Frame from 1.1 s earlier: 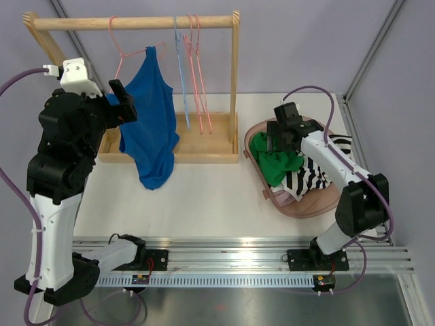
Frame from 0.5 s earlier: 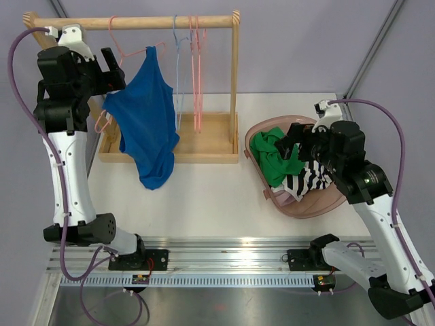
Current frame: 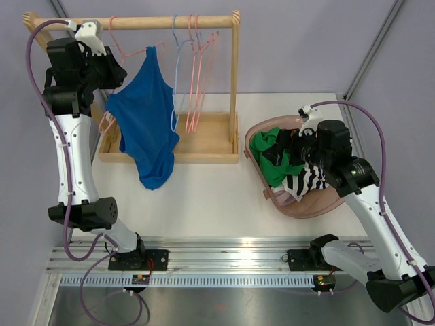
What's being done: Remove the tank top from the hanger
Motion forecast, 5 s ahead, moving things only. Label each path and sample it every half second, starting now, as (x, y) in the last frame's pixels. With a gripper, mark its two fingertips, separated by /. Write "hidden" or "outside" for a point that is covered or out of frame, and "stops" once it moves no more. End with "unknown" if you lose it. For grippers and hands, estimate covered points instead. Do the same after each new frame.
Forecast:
blue tank top: (148, 121) (149, 121) (151, 140) (164, 167) (171, 176) (174, 176) (181, 171) (187, 180) (221, 195) (227, 209) (227, 215)
pink wire hanger: (128, 76) (132, 73) (132, 112) (155, 162) (172, 185) (175, 189) (176, 190) (149, 131) (108, 82) (123, 111) (138, 99)
robot's left gripper: (122, 72)/(125, 72) (130, 67)/(130, 67) (128, 99)/(128, 99) (154, 164)/(154, 164) (177, 185)/(177, 185) (179, 188)/(179, 188) (178, 195)/(178, 195) (162, 162)/(162, 162) (117, 103)/(117, 103) (125, 122)/(125, 122) (136, 101)/(136, 101)
robot's right gripper: (264, 153)/(285, 149) (263, 153)/(283, 149) (260, 152)/(278, 148) (241, 163)/(250, 163) (206, 175)/(219, 172) (205, 165)/(205, 165) (232, 143)/(232, 143) (218, 147)/(218, 147) (206, 154)/(206, 154) (209, 187)/(210, 187) (215, 195)/(234, 187)

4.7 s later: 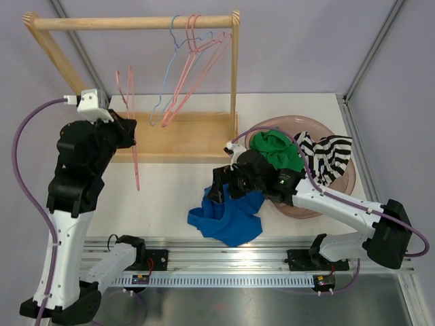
blue tank top: (227, 215) (227, 215) (227, 215) (227, 215) (228, 210) (230, 194) (271, 151) (301, 165) (301, 165) (302, 162) (302, 162)
pink wire hanger: (130, 122) (144, 84) (158, 71) (163, 73) (165, 72) (165, 72) (166, 73) (168, 73) stops
robot's left gripper: (134, 120)/(134, 120) (145, 79)/(145, 79) (163, 65)/(163, 65) (155, 71)/(170, 69) (111, 103)/(139, 97) (101, 145)/(129, 138) (105, 150)/(132, 142) (104, 151)/(132, 143) (103, 152)/(131, 144) (108, 160)/(136, 152) (103, 170)/(131, 163)
robot's right gripper: (208, 196)/(227, 189) (216, 196)/(235, 187) (222, 207)/(240, 197) (221, 216)/(240, 205) (221, 219)/(239, 208) (229, 201)/(230, 200) (279, 144)/(281, 143) (299, 160)/(300, 161) (282, 159)/(302, 164) (302, 131)/(329, 138) (322, 155)/(352, 160)

